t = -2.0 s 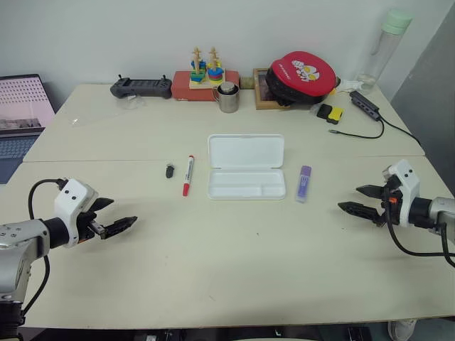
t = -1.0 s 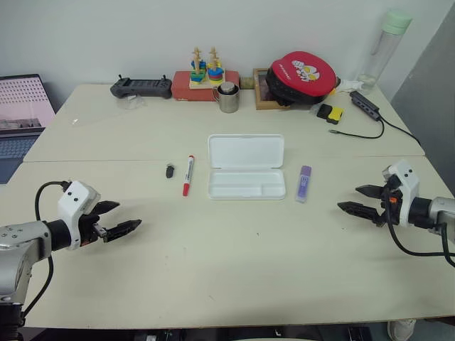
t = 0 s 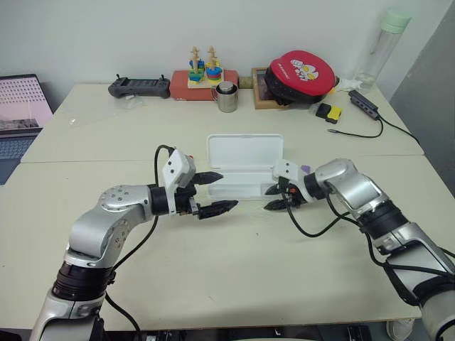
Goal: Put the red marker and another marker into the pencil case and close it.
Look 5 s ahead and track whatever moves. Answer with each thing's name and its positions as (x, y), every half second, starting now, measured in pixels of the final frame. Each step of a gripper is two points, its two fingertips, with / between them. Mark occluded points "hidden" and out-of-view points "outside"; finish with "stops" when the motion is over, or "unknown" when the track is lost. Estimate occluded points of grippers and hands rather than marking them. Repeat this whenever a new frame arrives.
white plastic pencil case: (246, 167) (244, 179) (241, 193) (236, 196) (235, 195) (233, 193) (234, 195) (235, 201) stops
red and white marker: (188, 175) (188, 175) (188, 175) (188, 175) (188, 175) (188, 175) (188, 175) (188, 175) (186, 175) (192, 175) (173, 134)
left gripper: (224, 176)/(238, 202) (203, 185)/(218, 210) (174, 195)/(191, 218) (148, 195)/(170, 210) (153, 188)/(176, 199) (171, 185)/(190, 194) (157, 186)/(175, 192) (174, 185)/(191, 192) (178, 178)/(193, 185) (187, 179)/(193, 182) (168, 145)/(175, 146)
right gripper: (264, 194)/(264, 207) (261, 207)/(261, 215) (259, 224)/(259, 229) (249, 215)/(250, 234) (241, 184)/(238, 216) (244, 171)/(238, 205) (247, 207)/(243, 240) (252, 217)/(249, 250) (244, 197)/(238, 229) (243, 161)/(230, 190) (253, 145)/(239, 173)

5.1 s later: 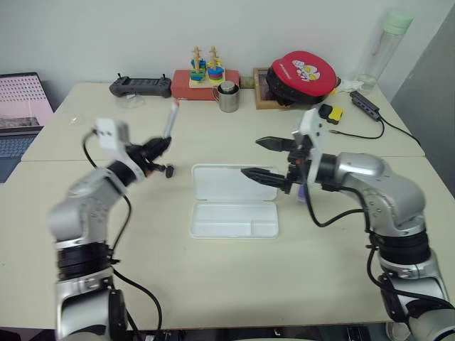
red and white marker: (169, 126) (215, 202) (232, 213) (235, 213) (235, 209) stops
purple highlighter marker: (304, 184) (304, 184) (304, 184) (304, 184) (304, 184) (303, 184) (297, 170) (265, 141) (212, 220) (211, 223) (212, 226)
left gripper: (164, 139)/(171, 139) (205, 201)/(207, 208) (222, 207)/(223, 216) (232, 191)/(233, 212) (251, 154)/(259, 186) (258, 155)/(268, 188) (250, 154)/(260, 187) (208, 162)/(221, 191) (162, 203)/(176, 232) (163, 199)/(178, 226) (165, 187)/(181, 205)
right gripper: (255, 141)/(240, 170) (274, 160)/(264, 193) (279, 180)/(269, 212) (288, 181)/(274, 208) (312, 176)/(289, 190) (307, 182)/(288, 191) (302, 171)/(294, 176) (273, 144)/(264, 152) (221, 212)/(218, 227) (218, 208)/(214, 224) (215, 177)/(206, 198)

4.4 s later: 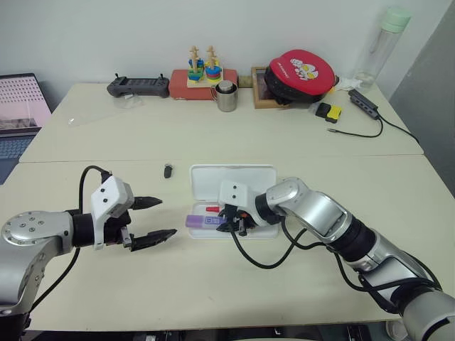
purple highlighter marker: (211, 222) (212, 226) (212, 229) (213, 231) (216, 230) stops
small black USB drive: (170, 170) (167, 171) (164, 172) (163, 168) (167, 148) (203, 128) (244, 182) (269, 219) (269, 225) (265, 232) (265, 232)
left gripper: (163, 201)/(177, 230) (165, 189)/(180, 209) (167, 177)/(183, 188) (168, 165)/(183, 168) (169, 144)/(179, 147) (203, 123)/(210, 128) (246, 178)/(250, 185) (271, 215)/(274, 224) (272, 216)/(276, 229) (264, 205)/(271, 231) (226, 188)/(237, 213)
right gripper: (218, 215)/(216, 229) (216, 183)/(208, 203) (213, 151)/(199, 177) (216, 129)/(199, 159) (232, 126)/(216, 156) (257, 139)/(246, 172) (272, 174)/(263, 209) (280, 197)/(272, 233) (280, 195)/(272, 230) (276, 193)/(267, 226) (264, 197)/(258, 219)

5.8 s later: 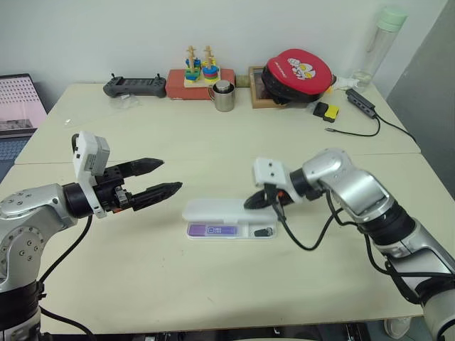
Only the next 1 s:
left gripper: (164, 162)/(183, 184) (159, 156)/(181, 173) (152, 148)/(178, 160)
right gripper: (245, 203)/(244, 207) (272, 187)/(266, 196) (305, 158)/(291, 171)

